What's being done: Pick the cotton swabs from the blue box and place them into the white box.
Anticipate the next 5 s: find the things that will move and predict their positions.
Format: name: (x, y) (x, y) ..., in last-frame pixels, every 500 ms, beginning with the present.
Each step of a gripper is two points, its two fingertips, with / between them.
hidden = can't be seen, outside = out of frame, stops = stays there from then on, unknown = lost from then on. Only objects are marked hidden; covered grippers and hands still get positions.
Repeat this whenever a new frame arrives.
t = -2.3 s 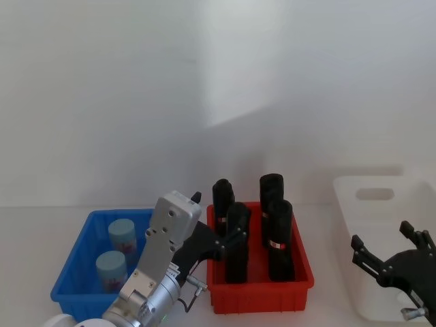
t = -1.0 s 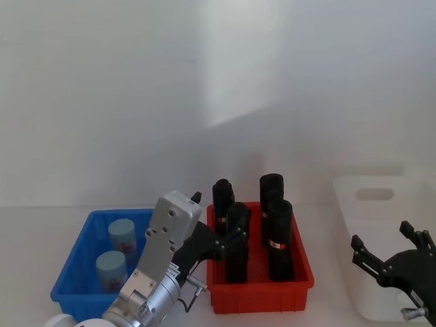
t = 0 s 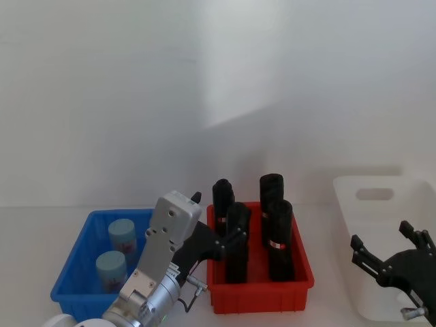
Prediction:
black roll with red label: (281, 240) (281, 240) (281, 240) (281, 240) (281, 240) (281, 240) (281, 240) (279, 240) (277, 239) (281, 232) (307, 199)
right gripper: (354, 239)/(403, 225) (336, 248)/(382, 232) (318, 249)/(361, 234) (302, 237)/(343, 222) (285, 238)/(324, 217) (273, 237)/(311, 217) (263, 235)/(299, 217) (258, 231)/(290, 217) (259, 228)/(286, 217) (265, 221)/(289, 211) (291, 186)/(316, 177)

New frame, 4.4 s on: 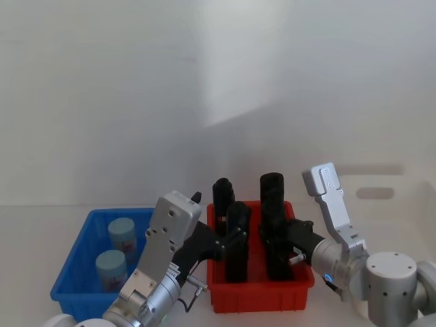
black roll with red label: (276, 239) (302, 206) (328, 172) (358, 181) (390, 200) (422, 219) (407, 227) (393, 235) (378, 243) stops
left gripper: (198, 194)/(244, 217) (198, 194)/(244, 217) (198, 194)/(244, 217) (198, 194)/(244, 217) (198, 194)/(244, 217) (198, 194)/(244, 217) (198, 194)/(244, 217) (198, 194)/(244, 217) (198, 194)/(244, 217) (178, 194)/(223, 216) (158, 195)/(202, 215)
right gripper: (260, 228)/(284, 217) (286, 193)/(310, 184) (311, 158)/(337, 150) (342, 166)/(368, 158) (375, 184)/(400, 177) (407, 203)/(432, 196) (396, 201)/(426, 192) (385, 199)/(421, 188) (374, 198)/(416, 184) stops

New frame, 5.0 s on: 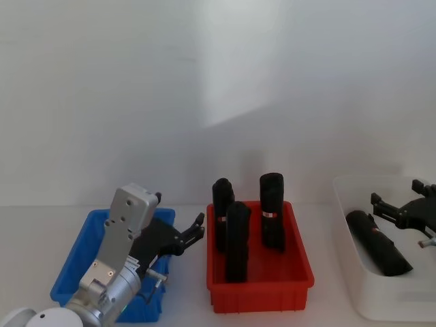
left gripper: (158, 195)/(202, 215) (133, 203)/(176, 222) (111, 211)/(154, 230) (100, 220)/(141, 238) (94, 230)/(134, 249) (92, 237)/(131, 257) (92, 243)/(130, 262) (92, 248)/(131, 267) (93, 253)/(131, 271) (96, 256)/(127, 269) (97, 257)/(126, 269)

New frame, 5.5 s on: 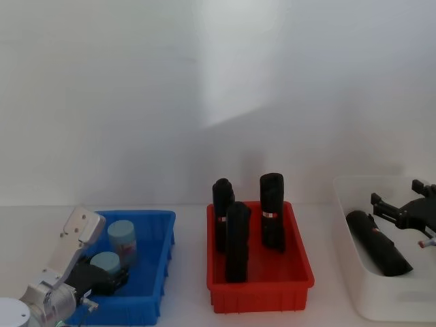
cotton swab jar with blue lid: (108, 274) (118, 262) (133, 239) (147, 216) (166, 200) (191, 195) (213, 192) (226, 191) (232, 188) (237, 188) (244, 190)
left gripper: (97, 257)/(126, 269) (108, 239)/(137, 252) (123, 214)/(152, 227) (137, 189)/(167, 203) (157, 172)/(186, 186) (184, 165)/(212, 181) (206, 160)/(235, 178) (220, 159)/(250, 177) (226, 156)/(256, 175) (231, 156)/(261, 175) (239, 157)/(268, 176)
right gripper: (373, 198)/(414, 183) (373, 198)/(414, 183) (368, 197)/(408, 181) (363, 197)/(403, 180) (352, 199)/(388, 179) (332, 203)/(364, 179) (309, 207)/(338, 177) (282, 217)/(305, 182) (270, 229)/(291, 191) (266, 233)/(285, 194) (261, 234)/(279, 193)

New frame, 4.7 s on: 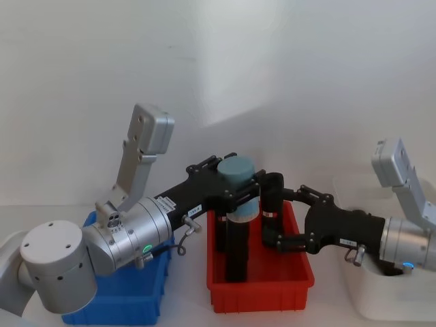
cotton swab jar with blue lid: (239, 189) (247, 190) (255, 191) (259, 195) (259, 196) (259, 196) (259, 196) (267, 194) (299, 195) (341, 200) (384, 205)
left gripper: (234, 156)/(263, 175) (243, 157)/(271, 177) (251, 159)/(279, 178) (254, 163)/(283, 181) (255, 163)/(283, 182) (255, 163)/(283, 182) (250, 162)/(287, 187) stops
right gripper: (264, 234)/(283, 193) (259, 234)/(277, 193) (253, 234)/(269, 191) (249, 230)/(264, 189) (248, 227)/(263, 188) (249, 219)/(261, 193) (249, 219)/(261, 193) (256, 215)/(270, 190) (283, 211)/(301, 187) (324, 209)/(342, 188) (366, 209)/(385, 190)

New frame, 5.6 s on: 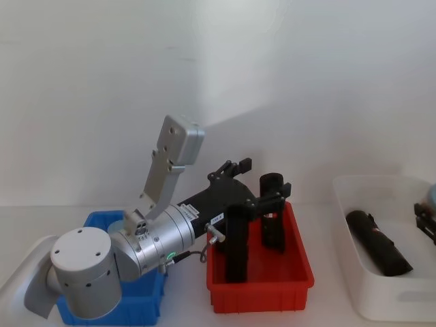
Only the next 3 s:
cotton swab jar with blue lid: (435, 213) hidden (428, 210) (421, 271) (426, 283) stops
right gripper: (417, 208)/(435, 193) (431, 222)/(435, 205) (412, 215)/(433, 199) (389, 212)/(422, 191) (380, 211)/(416, 188) stops

